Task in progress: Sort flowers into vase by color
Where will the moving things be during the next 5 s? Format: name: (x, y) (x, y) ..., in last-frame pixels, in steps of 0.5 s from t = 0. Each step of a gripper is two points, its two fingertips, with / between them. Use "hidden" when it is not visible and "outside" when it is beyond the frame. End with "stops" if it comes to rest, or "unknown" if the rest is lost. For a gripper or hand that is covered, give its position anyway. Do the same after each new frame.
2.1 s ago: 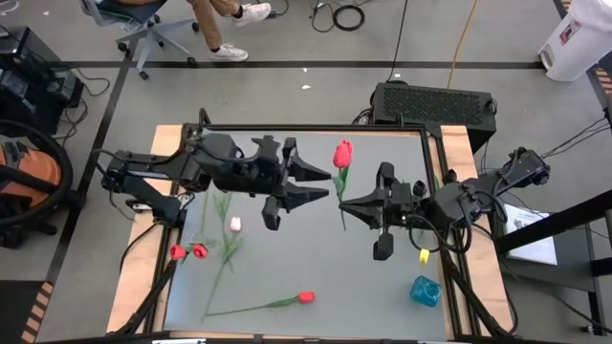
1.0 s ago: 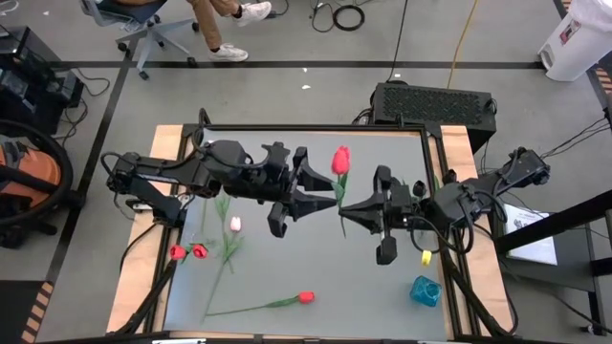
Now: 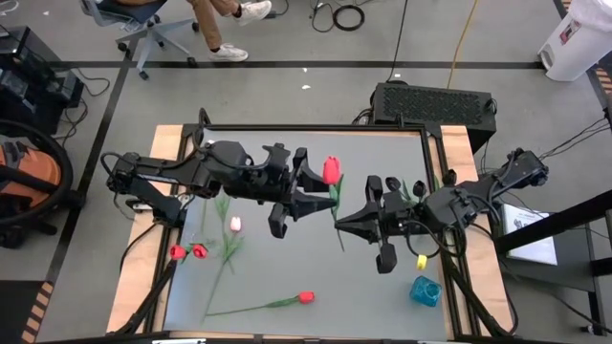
red tulip: (334, 191) (336, 189) (332, 188) (320, 186) (295, 180) (236, 171) (163, 168) (132, 176) (135, 183) (145, 188) (159, 195)
robot's left gripper: (340, 189)/(337, 203) (339, 196)/(339, 197) (335, 194)/(335, 195) (316, 184)/(316, 185) (299, 190)/(299, 191) (244, 177)/(244, 178) (159, 172)/(158, 173) (138, 187)/(137, 188) (134, 183)/(133, 183) (153, 192)/(152, 193) (166, 199)/(166, 199)
robot's right gripper: (335, 224)/(335, 224) (335, 224)/(335, 224) (335, 224)/(335, 224) (336, 218)/(336, 213) (335, 215)/(337, 198) stops

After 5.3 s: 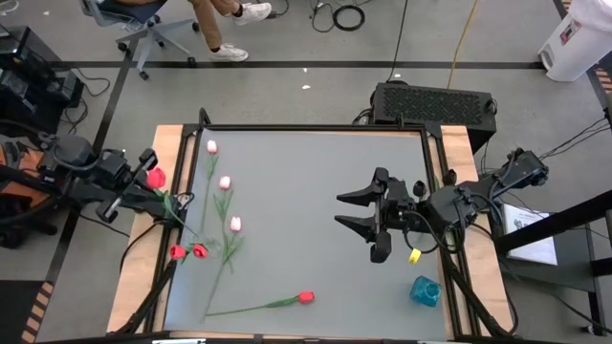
red tulip: (167, 199) (178, 204) (187, 208) (188, 211) (191, 214) (194, 216) (203, 215) stops
robot's left gripper: (167, 200)/(167, 201) (180, 206)/(180, 207) (186, 212)/(186, 212) (187, 215)/(186, 216) (193, 220)/(192, 220) (194, 218)/(191, 222) (193, 220)/(186, 229) (176, 210)/(168, 219) (142, 188)/(128, 198) (153, 198)/(138, 207) (184, 206)/(170, 215)

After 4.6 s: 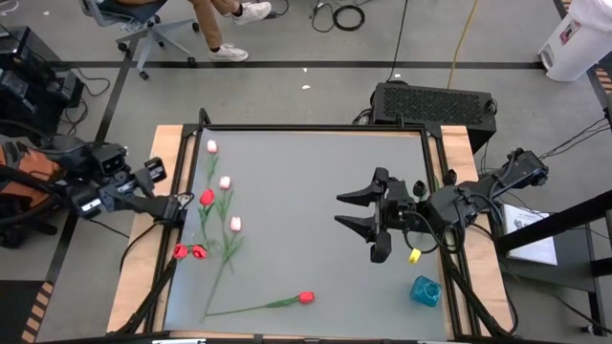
robot's left gripper: (158, 200)/(143, 209) (192, 208)/(178, 217) (229, 219)/(218, 228) (266, 232)/(258, 242) (285, 251)/(281, 262) (283, 256)/(283, 267) (283, 274)/(283, 286) (286, 279)/(285, 290) (282, 285)/(282, 296) (277, 291)/(277, 302) (282, 292)/(282, 303)

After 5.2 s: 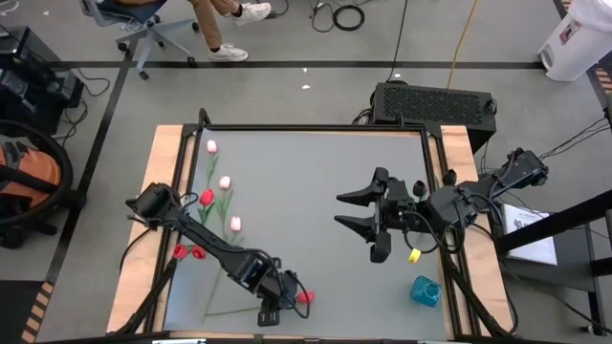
red tulip: (275, 304) (275, 304) (275, 303) (275, 303) (275, 302) (277, 298) (287, 280) (291, 258) (282, 234) (237, 205) (188, 183)
robot's left gripper: (279, 296)/(279, 307) (277, 297)/(276, 308) (276, 296)/(276, 307) (276, 298)/(276, 303) (273, 302)/(273, 302) (277, 298)/(277, 299) (290, 280)/(290, 281) (296, 259)/(296, 260) (290, 241)/(289, 242) (244, 214)/(244, 215) (192, 189)/(192, 190)

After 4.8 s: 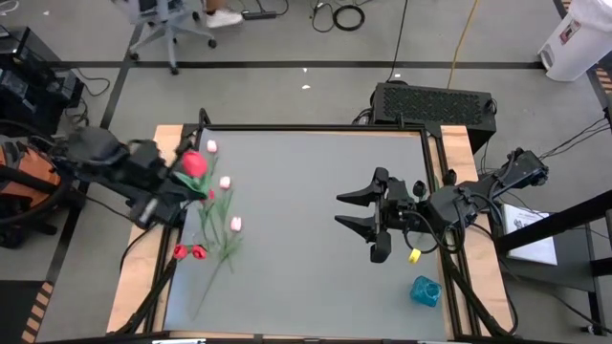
red tulip: (199, 184) (171, 181) (144, 178) (119, 170) (113, 163) (128, 172) (141, 183) (158, 194) (166, 197) (172, 198) (174, 199)
robot's left gripper: (210, 196)/(209, 197) (162, 187)/(162, 188) (145, 186)/(145, 187) (136, 180)/(136, 180) (122, 169)/(122, 169) (138, 177)/(137, 178) (153, 195)/(152, 195) (167, 202)/(167, 203) (175, 205)/(175, 205) (179, 205)/(179, 205) (183, 205)/(182, 205)

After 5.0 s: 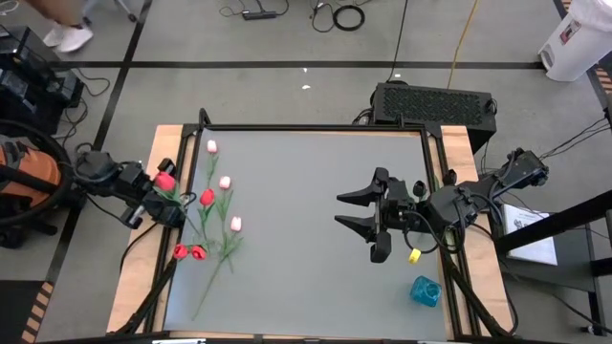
red tulip: (174, 199) (182, 200) (196, 216) (203, 224) stops
robot's left gripper: (183, 205)/(182, 205) (191, 208)/(191, 209) (193, 208)/(187, 216) (194, 208)/(183, 220) (169, 177)/(156, 189) (153, 124)/(147, 135) (162, 97)/(173, 105) (160, 91)/(170, 97) (183, 125)/(192, 129) (183, 141)/(192, 144) (190, 154)/(198, 158)

